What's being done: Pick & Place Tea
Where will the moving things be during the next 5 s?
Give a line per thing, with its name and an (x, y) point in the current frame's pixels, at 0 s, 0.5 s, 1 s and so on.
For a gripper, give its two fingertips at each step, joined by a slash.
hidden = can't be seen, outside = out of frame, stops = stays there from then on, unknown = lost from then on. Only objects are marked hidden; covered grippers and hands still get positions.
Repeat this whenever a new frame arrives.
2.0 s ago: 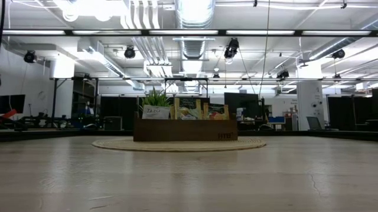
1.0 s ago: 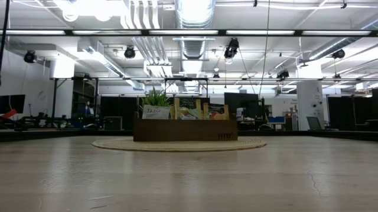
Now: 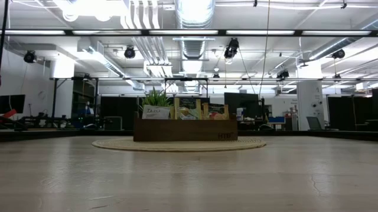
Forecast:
white and orange tea packet: hidden (177, 2) (163, 44) (156, 77) (153, 96) (154, 102) (156, 110) (155, 116) (155, 120) stops
robot's left gripper: outside outside (159, 30)/(159, 30) (152, 64)/(152, 64) (151, 81)/(151, 81) (152, 87)/(152, 87) (154, 94)/(154, 94) (153, 102)/(154, 102) (156, 99)/(157, 97) (154, 66)/(154, 61) (116, 3)/outside

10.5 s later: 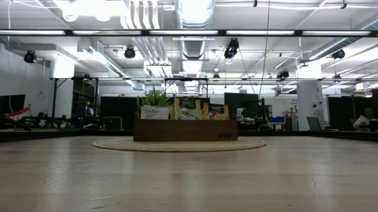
white and orange tea packet: hidden hidden hidden hidden (111, 84) (154, 85) (160, 93) (158, 101) (158, 105) (157, 110) (157, 112)
robot's left gripper: outside outside outside (12, 82)/(12, 82) (127, 72)/(127, 72) (156, 76)/(156, 76) (155, 93)/(155, 93) (154, 90)/(154, 90) (154, 97)/(154, 97) (154, 97)/(154, 99) (155, 86)/(156, 91)

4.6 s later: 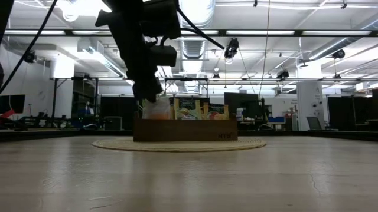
white and orange tea packet: (157, 111) (157, 112) (157, 112) (157, 113) (156, 112) (156, 112) (152, 121) stops
robot's left gripper: (153, 96)/(154, 100) (156, 85)/(157, 90) (161, 96)/(161, 96) (162, 105)/(162, 105) (154, 113)/(154, 113) (164, 112)/(164, 112) (159, 118)/(159, 118) (153, 86)/(153, 86) (127, 33)/(127, 33) outside outside

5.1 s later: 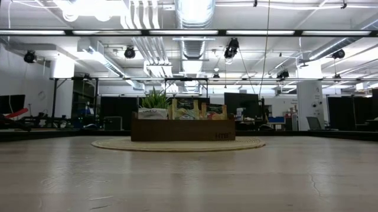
white and orange tea packet: hidden hidden hidden hidden hidden hidden (22, 68) (79, 57) (136, 46) (149, 61) (157, 77)
robot's left gripper: outside outside outside outside outside outside outside (100, 39)/(100, 39) (140, 43)/(140, 43) (140, 62)/(140, 62) (152, 73)/(152, 73)

